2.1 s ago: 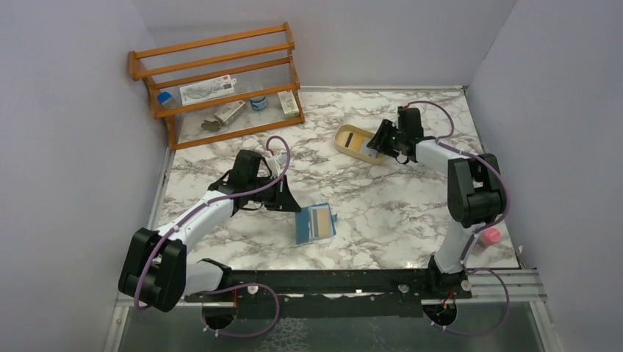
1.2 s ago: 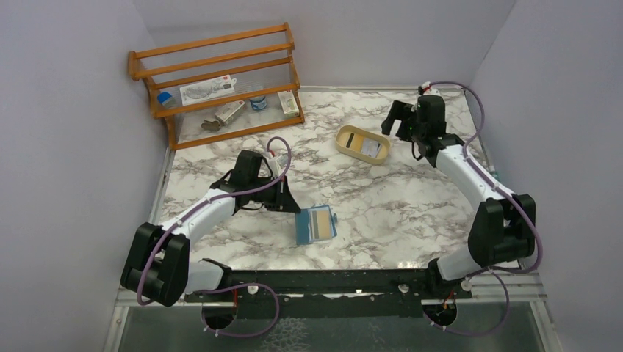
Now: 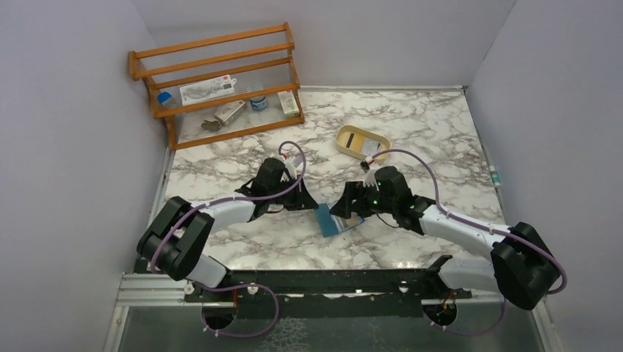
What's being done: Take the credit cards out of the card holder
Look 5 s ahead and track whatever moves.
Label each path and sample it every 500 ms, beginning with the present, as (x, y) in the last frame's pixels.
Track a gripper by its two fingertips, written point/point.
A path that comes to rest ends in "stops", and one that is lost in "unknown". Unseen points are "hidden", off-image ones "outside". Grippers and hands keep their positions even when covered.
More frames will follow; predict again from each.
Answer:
robot's left gripper: (319, 206)/(319, 206) (314, 209)/(314, 209) (313, 211)/(313, 211) (314, 212)/(314, 212) (314, 212)/(314, 212) (313, 213)/(313, 213) (315, 213)/(315, 213) (319, 215)/(319, 215) (310, 223)/(316, 222) (308, 235)/(314, 232) (305, 234)/(311, 230)
robot's right gripper: (331, 211)/(347, 208) (336, 210)/(353, 210) (333, 211)/(351, 210) (331, 209)/(349, 207) (324, 218)/(341, 214) (320, 219)/(337, 216) (336, 216)/(350, 214) (339, 215)/(354, 212) (336, 214)/(353, 211) stops

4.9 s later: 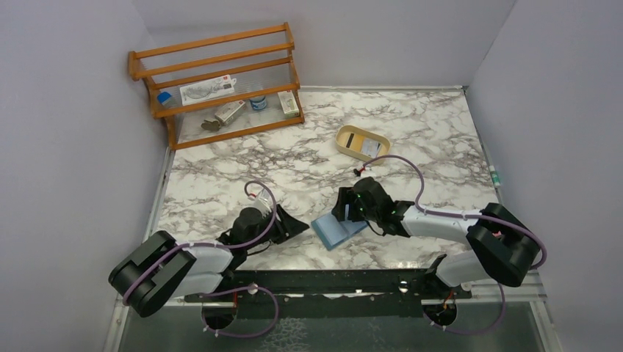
robot's left gripper: (303, 230)/(309, 227) (316, 234)/(322, 231) (320, 236)/(320, 236) (324, 236)/(324, 236) (327, 229)/(327, 229) (327, 230)/(327, 230) (326, 231)/(326, 231) (324, 232)/(324, 232) (322, 232)/(322, 232) stops
robot's right gripper: (333, 212)/(350, 210) (332, 212)/(349, 210) (332, 212)/(349, 210) (332, 219)/(354, 212) (331, 223)/(348, 213) (336, 215)/(357, 203) (329, 227)/(343, 216) (329, 227)/(341, 218) (329, 222)/(343, 214) (331, 212)/(349, 206) (336, 209)/(358, 201)

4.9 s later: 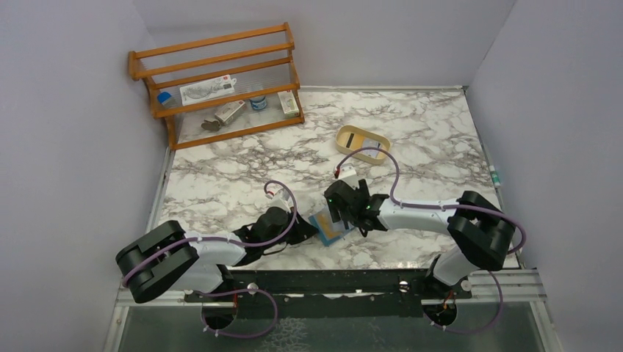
blue card holder: (336, 223) (335, 225) (335, 226) (336, 228) (331, 226) (328, 224) (328, 227) (329, 228) (329, 231) (324, 229) (322, 229)
silver credit card: (336, 222) (331, 225) (330, 226) (329, 228) (327, 227) (326, 227) (327, 229) (328, 232) (332, 233) (344, 247) (349, 253)
robot's left gripper: (318, 231)/(318, 231) (317, 232)/(317, 232) (317, 232)/(317, 232) (316, 233)/(316, 233) (313, 236)/(313, 236) (313, 237)/(313, 237) (314, 237)/(314, 237) (312, 238)/(312, 238) (305, 232)/(305, 232) stops
robot's right gripper: (336, 209)/(358, 202) (323, 219)/(341, 209) (325, 221)/(342, 215) (318, 231)/(331, 223) (317, 233)/(325, 227) (313, 234)/(320, 227) (305, 245)/(311, 236) (310, 250)/(316, 241) (320, 246)/(325, 239) (328, 242)/(331, 240) (340, 232)/(360, 224)

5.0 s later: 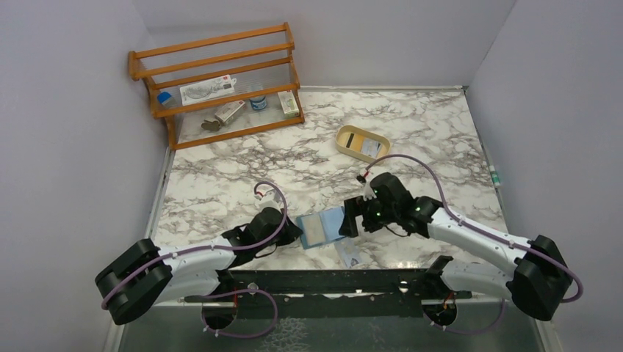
robot's right gripper: (340, 232)/(361, 225) (339, 260)/(363, 250) (336, 257)/(360, 248) (338, 253)/(356, 247) (343, 249)/(351, 246) (340, 245)/(356, 241) (342, 242)/(363, 238) (343, 260)/(363, 252) (354, 277)/(360, 274) stops

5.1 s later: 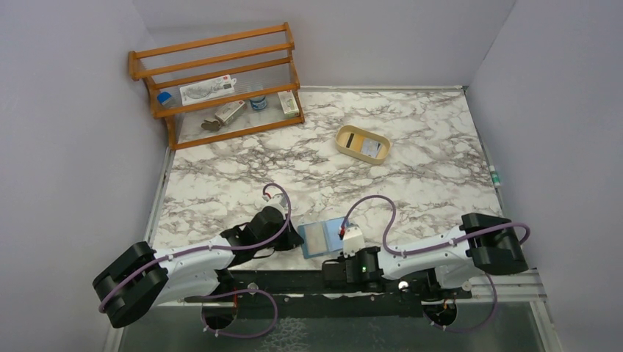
robot's right gripper: (353, 276)/(358, 274) (354, 273)/(359, 272) (354, 252)/(358, 252) (347, 238)/(363, 238) (340, 252)/(357, 247) (352, 269)/(353, 269) (348, 274)/(348, 274) (342, 271)/(342, 270) (340, 266)/(340, 266) (334, 248)/(334, 248) (319, 245)/(331, 241)

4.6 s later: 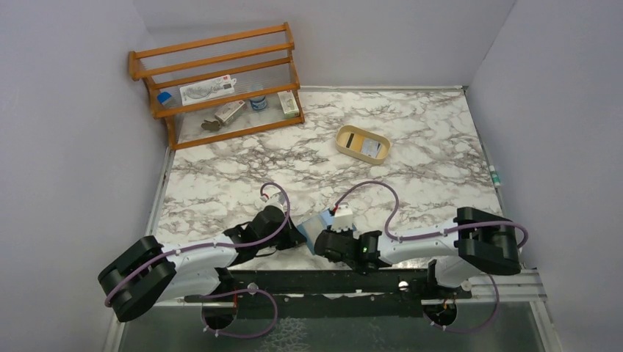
silver credit card: hidden hidden (344, 255) (343, 255) (340, 256) (335, 256) (330, 252) (327, 249) stops
robot's right gripper: (329, 247)/(329, 247) (315, 239)/(333, 233) (347, 254)/(367, 251) (342, 261)/(360, 259) (330, 259)/(346, 258) (327, 258)/(342, 258) (317, 255)/(332, 256) (311, 253)/(326, 253) (318, 255)/(336, 254) (330, 255)/(348, 256) (328, 249)/(340, 252)

